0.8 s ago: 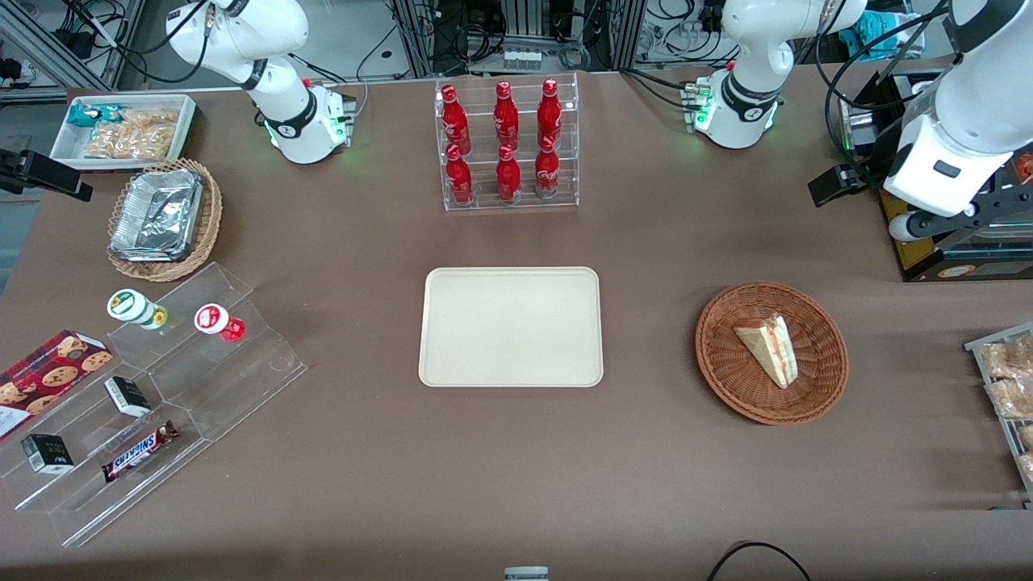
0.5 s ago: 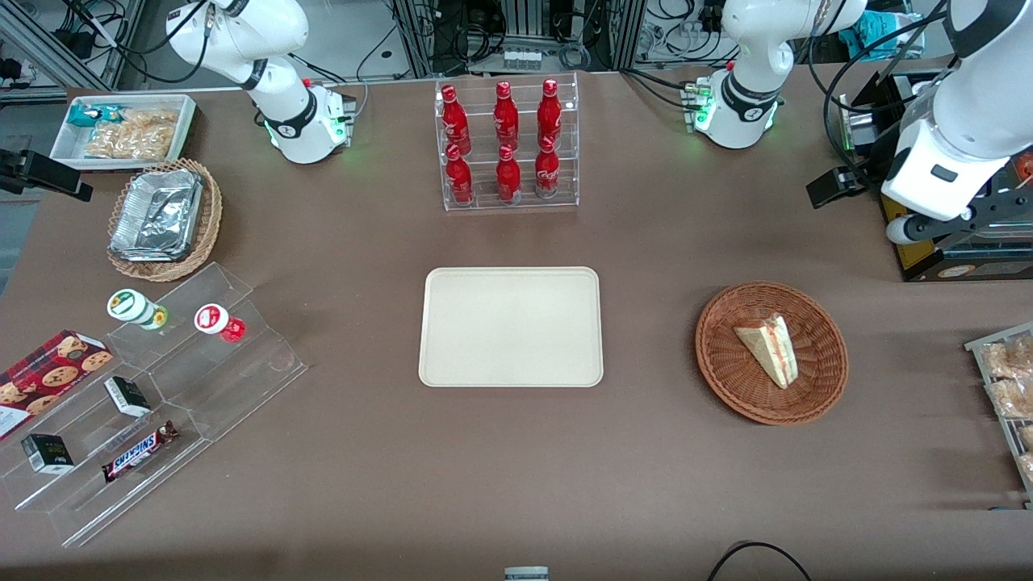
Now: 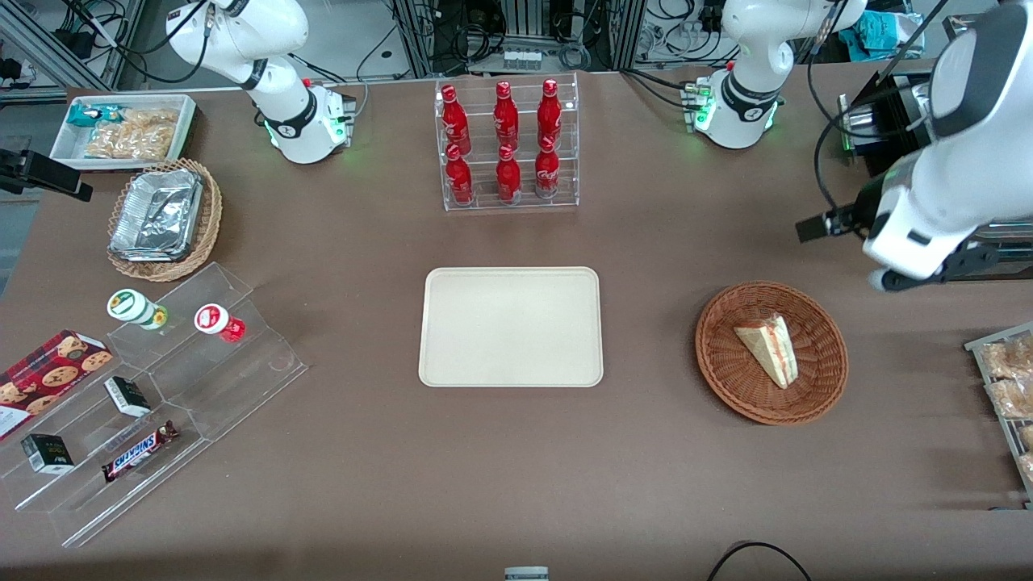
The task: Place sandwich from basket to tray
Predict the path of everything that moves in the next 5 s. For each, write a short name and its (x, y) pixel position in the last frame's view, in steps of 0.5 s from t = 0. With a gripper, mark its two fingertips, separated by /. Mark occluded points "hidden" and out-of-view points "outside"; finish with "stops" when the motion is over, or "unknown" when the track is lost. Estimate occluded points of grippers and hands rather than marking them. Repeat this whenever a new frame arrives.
triangular sandwich: (770, 349) (770, 349) (770, 350) (771, 353) (771, 357) (729, 353) (613, 339) (544, 337) (511, 334) (507, 327) (507, 324)
gripper: (804, 234)/(864, 216) (771, 309)/(815, 283) (757, 326)/(792, 299) (752, 347)/(783, 319) (751, 346)/(767, 331) (752, 342)/(758, 337) (603, 303)/(611, 301) (515, 304)/(523, 302) (495, 304)/(519, 299) (492, 317)/(536, 308) (561, 324)/(611, 306)

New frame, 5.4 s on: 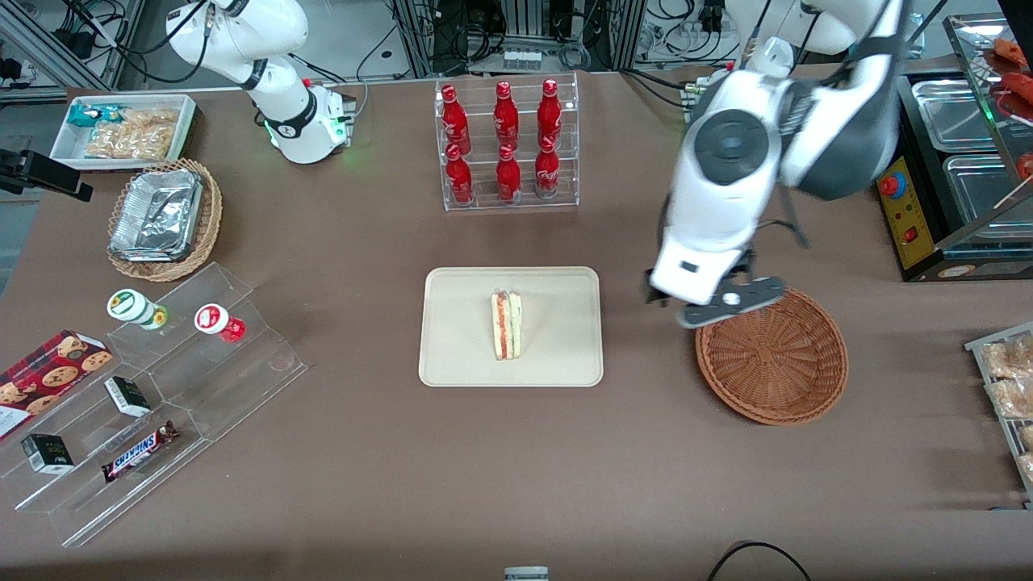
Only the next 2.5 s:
gripper: (660, 302)/(714, 284) (781, 276)/(843, 263) (865, 240)/(932, 232) (857, 237)/(923, 232) (849, 200)/(918, 196) (844, 199)/(912, 191)

